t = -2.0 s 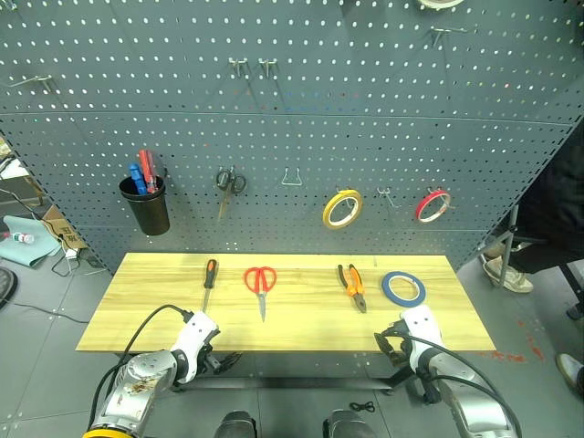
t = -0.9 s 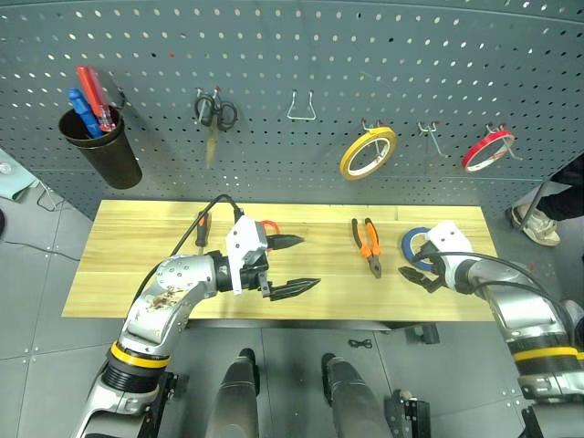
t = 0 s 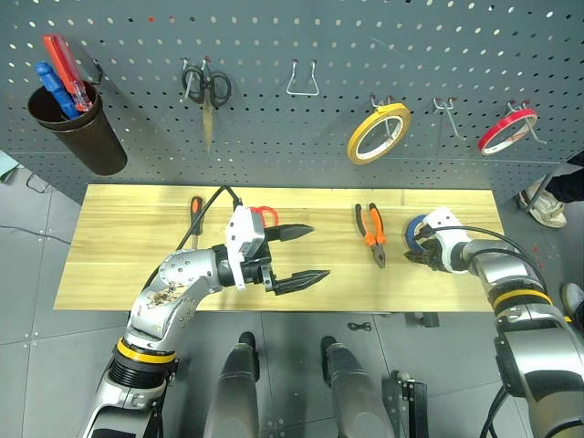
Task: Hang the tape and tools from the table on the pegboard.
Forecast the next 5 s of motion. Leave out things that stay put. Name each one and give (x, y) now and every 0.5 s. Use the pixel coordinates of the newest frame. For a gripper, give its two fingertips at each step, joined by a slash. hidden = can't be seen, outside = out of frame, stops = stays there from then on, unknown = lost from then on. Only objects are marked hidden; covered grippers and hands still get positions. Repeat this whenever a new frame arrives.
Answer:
blue tape roll: (426, 237) (452, 236) (470, 137) (458, 147) (430, 155) (424, 153) (433, 156) (434, 156) (439, 157) (453, 157) (451, 159)
orange and black pliers: (371, 235) (379, 235) (366, 233) (366, 233) (365, 238) (369, 241) (371, 242) (354, 216) (333, 184) (315, 76) (314, 35)
black and orange screwdriver: (195, 229) (201, 226) (193, 231) (193, 231) (196, 235) (203, 233) (205, 232) stops
left gripper: (315, 229)/(331, 272) (319, 216)/(338, 254) (331, 169)/(352, 200) (325, 163)/(349, 182) (299, 189)/(324, 207) (254, 239)/(276, 258) (249, 241)/(272, 260) (243, 228)/(266, 245) (235, 212)/(258, 227) (208, 153)/(228, 155) (201, 134)/(220, 131)
right gripper: (420, 235)/(404, 255) (437, 253)/(430, 258) (438, 161)/(424, 172) (438, 166)/(421, 175) (459, 230)/(390, 235) (381, 219)/(357, 237) (378, 232)/(360, 243) (362, 219)/(347, 226) (342, 199)/(329, 205) (320, 93)/(303, 98) (318, 49)/(297, 50)

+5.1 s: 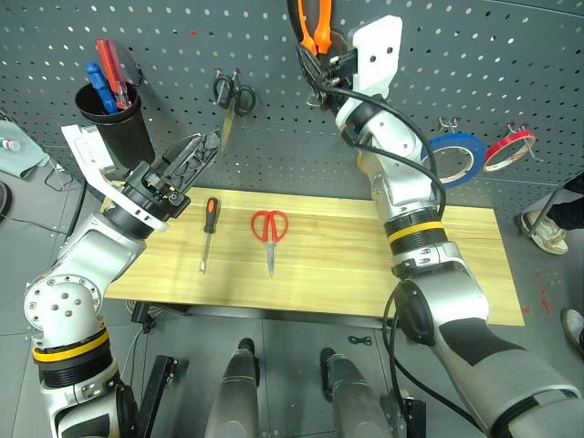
blue tape roll: (450, 160) (449, 160) (450, 160) (449, 161) (442, 159) (438, 157) (434, 155) hidden hidden hidden hidden
orange and black pliers: (315, 33) (327, 70) (332, 73) (334, 73) (327, 73) (319, 72) (311, 71) (315, 72) (319, 72) (323, 73) (320, 67)
red-handled scissors: (270, 236) (275, 235) (275, 235) (273, 235) (269, 235) (265, 234) (261, 233) (256, 209) (244, 178) (231, 146) (221, 112)
left gripper: (201, 134)/(220, 130) (203, 135)/(222, 133) (216, 213)/(248, 218) (237, 259)/(280, 258) (249, 263)/(286, 259) (252, 256)/(276, 254) (255, 250)/(265, 248) (246, 229)/(264, 229) (226, 204)/(260, 205) (207, 178)/(255, 180) (196, 194)/(249, 196)
right gripper: (319, 46)/(297, 46) (345, 71)/(297, 92) (359, 138)/(323, 168) (348, 217)/(330, 250) (347, 223)/(332, 257) (347, 209)/(328, 243) (347, 194)/(325, 230) (339, 154)/(313, 191) (334, 125)/(306, 163) (329, 97)/(299, 135) (320, 122)/(293, 160)

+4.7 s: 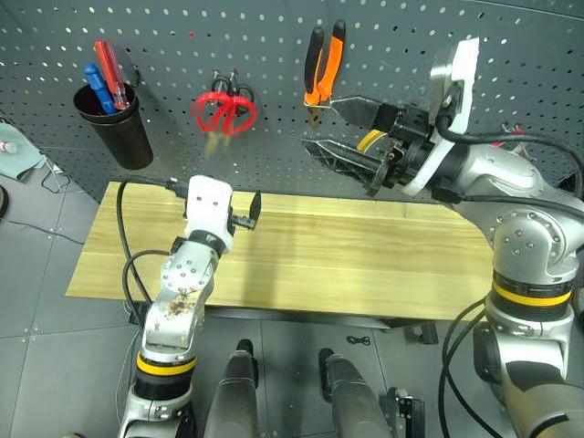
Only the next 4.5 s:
blue tape roll: hidden hidden hidden (444, 142) (455, 144) (470, 149) (483, 158) (491, 165) (495, 170) (460, 164)
orange and black pliers: (322, 73) (319, 63) (316, 53) (315, 47) (322, 46) (339, 48) (353, 55) (364, 60) (375, 65) (350, 72)
red-handled scissors: (224, 117) (219, 108) (215, 99) (215, 94) (224, 92) (240, 91) (253, 92) (265, 94) (269, 95) (253, 103)
black and orange screwdriver: hidden hidden hidden hidden (187, 200) (139, 90) (138, 63) (147, 52) (162, 68) (155, 82)
left gripper: (197, 187)/(259, 191) (196, 199)/(242, 200) (194, 210)/(225, 210) (196, 220)/(213, 219) (184, 190)/(195, 189) (126, 74)/(143, 72) (118, 36)/(145, 33) (105, 5)/(151, 1) (109, 27)/(172, 43) (253, 220)/(276, 247)
right gripper: (329, 102)/(300, 141) (314, 136)/(288, 173) (299, 170)/(275, 205) (293, 187)/(270, 222) (295, 154)/(272, 191) (281, 52)/(250, 87) (286, 23)/(248, 39) (292, 0)/(248, 0) (346, 119)/(317, 152) (374, 227)/(349, 257)

